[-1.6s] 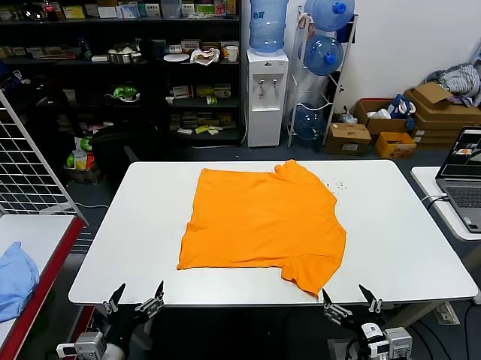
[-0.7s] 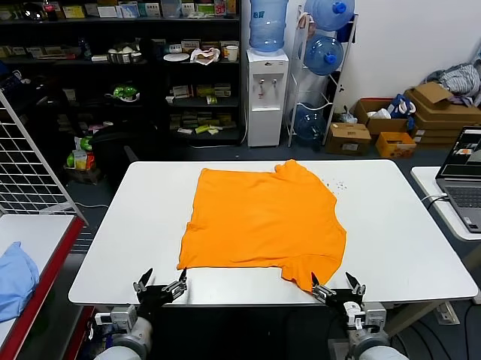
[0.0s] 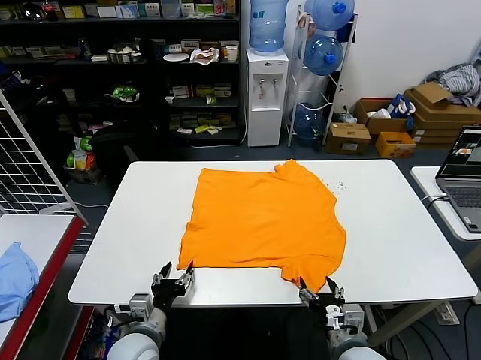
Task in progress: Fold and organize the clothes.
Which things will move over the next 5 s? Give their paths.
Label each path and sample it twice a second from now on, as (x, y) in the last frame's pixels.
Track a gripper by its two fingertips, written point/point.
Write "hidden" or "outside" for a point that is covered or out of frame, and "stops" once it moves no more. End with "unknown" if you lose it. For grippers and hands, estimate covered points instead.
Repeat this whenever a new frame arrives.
robot's left gripper: (173, 263)/(193, 263) (185, 264)/(188, 264) (181, 267)/(183, 267) (179, 284)/(181, 284) (178, 256)/(180, 256) (183, 229)/(185, 229) (186, 222)/(188, 222) (173, 229)/(192, 229) (169, 249)/(196, 248) (171, 248)/(198, 246) (181, 245)/(199, 244)
robot's right gripper: (323, 272)/(300, 272) (313, 271)/(308, 271) (322, 274)/(319, 274) (327, 278)/(325, 278) (325, 242)/(322, 242) (316, 217)/(314, 217) (311, 208)/(303, 208) (325, 205)/(301, 207) (339, 226)/(311, 229) (344, 238)/(317, 241) (342, 242)/(321, 243)

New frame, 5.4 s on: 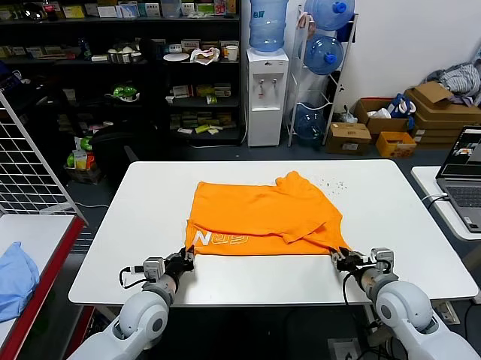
orange t-shirt: (264, 219) (264, 229) (264, 238) (264, 247) stops
robot's left gripper: (189, 247)/(195, 246) (183, 246)/(185, 246) (178, 264)/(180, 264) (174, 286)/(191, 286) (164, 268)/(194, 269) (172, 211)/(198, 209) (180, 198)/(204, 196) (181, 201)/(204, 200) (180, 203)/(202, 203) (190, 204)/(198, 205) (193, 202)/(195, 202)
robot's right gripper: (336, 241)/(328, 241) (338, 240)/(336, 240) (344, 259)/(342, 259) (354, 274)/(346, 274) (361, 235)/(335, 236) (339, 184)/(312, 183) (321, 182)/(296, 180) (310, 187)/(287, 185) (306, 192)/(287, 190) (298, 192)/(292, 192) (300, 187)/(298, 187)

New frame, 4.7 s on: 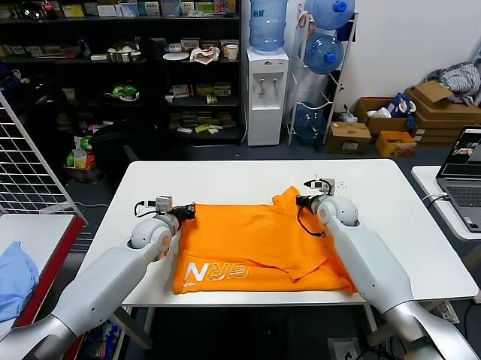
orange t-shirt: (264, 247) (264, 245) (265, 248) (265, 255) (266, 262) (266, 262) (266, 262) (266, 262) (257, 261) (246, 260) (235, 260)
robot's left gripper: (194, 204)/(196, 204) (192, 201)/(193, 201) (190, 206)/(191, 206) (186, 217)/(188, 217) (190, 236)/(195, 237) (176, 245)/(198, 248) (171, 252)/(198, 254) (173, 256)/(195, 257) (184, 263)/(191, 264) (186, 259)/(187, 259) (163, 248)/(165, 248)
robot's right gripper: (297, 191)/(295, 191) (303, 185)/(301, 185) (316, 191)/(314, 191) (324, 208)/(322, 208) (332, 227)/(324, 228) (346, 228)/(321, 229) (349, 230)/(320, 231) (349, 230)/(320, 230) (349, 229)/(320, 230) (349, 229)/(320, 230) (344, 226)/(316, 227)

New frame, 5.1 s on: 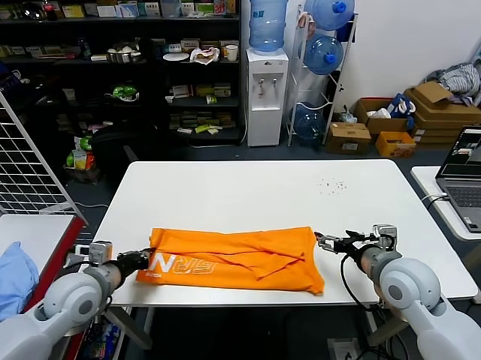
orange t-shirt: (233, 259) (177, 254) (156, 254) (172, 254) (188, 254) (194, 255) stops
robot's left gripper: (154, 246)/(156, 246) (99, 234)/(101, 234) (80, 232)/(82, 233) (156, 239)/(157, 239) (199, 239)/(201, 239) (211, 237)/(213, 237) (205, 235)/(220, 234) (151, 231)/(177, 229) (149, 239)/(173, 241) (154, 247)/(177, 250) (155, 249)/(177, 252)
robot's right gripper: (342, 225)/(314, 226) (341, 224)/(313, 225) (339, 226)/(310, 227) (343, 233)/(314, 232) (343, 233)/(314, 232) (344, 233)/(315, 232) (343, 232)/(314, 231) (341, 231)/(312, 230) (343, 233)/(315, 232) stops

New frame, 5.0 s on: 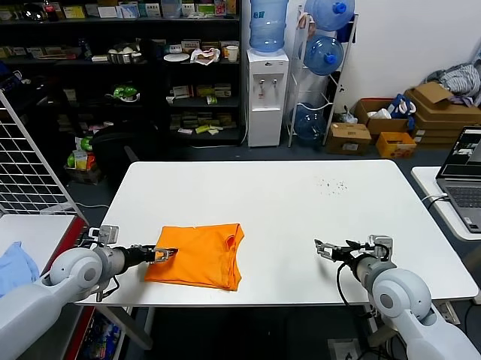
orange t-shirt: (195, 256) (196, 256) (197, 254) (177, 244) (137, 236) (121, 232) (182, 235) (243, 237) (267, 236) (275, 236) (277, 236)
robot's left gripper: (155, 249)/(177, 252) (164, 251)/(173, 252) (171, 245)/(172, 245) (156, 227)/(157, 227) (112, 218)/(114, 218) (88, 212)/(90, 213) (187, 224)/(188, 224) (289, 222)/(291, 222) (299, 216)/(301, 216) (299, 214)/(313, 214) (221, 182)/(247, 184)
robot's right gripper: (343, 235)/(315, 234) (343, 235)/(315, 234) (343, 235)/(315, 233) (342, 227)/(313, 227) (351, 212)/(321, 213) (358, 210)/(327, 211) (372, 221)/(340, 220) (383, 228)/(350, 225) (379, 227)/(346, 224) (380, 220)/(347, 219) (381, 209)/(349, 211)

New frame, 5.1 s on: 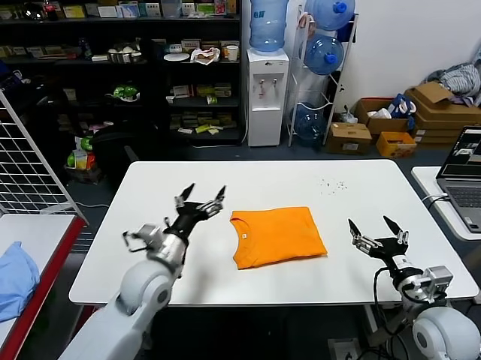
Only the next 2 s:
robot's left gripper: (201, 181)/(228, 183) (146, 214)/(181, 220) (142, 239)/(179, 246) (135, 252)/(173, 258) unknown
robot's right gripper: (382, 209)/(350, 212) (387, 218)/(353, 222) (393, 228)/(358, 232) (398, 238)/(362, 241) unknown

